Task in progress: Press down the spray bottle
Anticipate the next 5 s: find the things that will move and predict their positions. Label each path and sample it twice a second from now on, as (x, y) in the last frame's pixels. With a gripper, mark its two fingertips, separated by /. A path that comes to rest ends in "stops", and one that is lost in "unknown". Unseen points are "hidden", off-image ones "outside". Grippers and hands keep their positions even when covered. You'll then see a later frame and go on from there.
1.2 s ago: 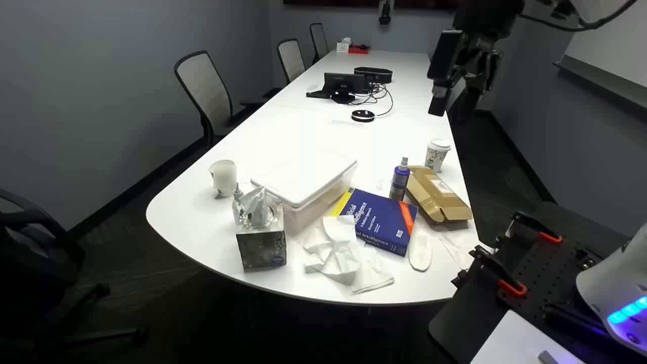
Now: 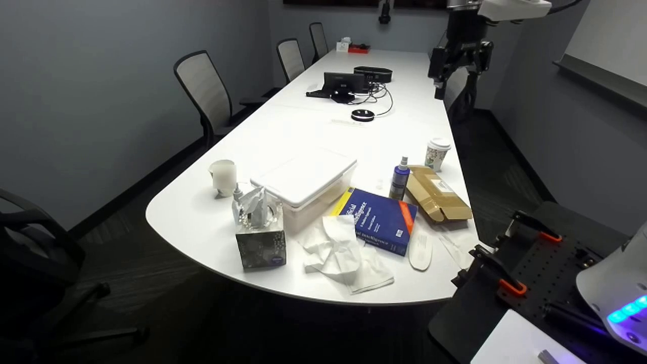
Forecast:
gripper: (466, 93)/(439, 99) (440, 115)/(413, 120) (431, 130)/(404, 134) (429, 138)/(403, 141) (414, 145)/(401, 147) (407, 154)/(406, 154) (406, 155)/(405, 155) (405, 156)/(405, 156) (405, 158)/(405, 158) (403, 163)/(403, 163) (410, 160)/(410, 160)

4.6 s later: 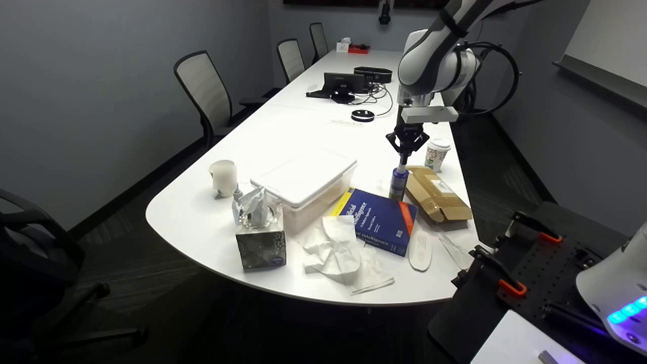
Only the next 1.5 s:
gripper: (403, 163)/(403, 163) (412, 158)/(412, 158) (411, 141)/(403, 141) (424, 116)/(400, 117)

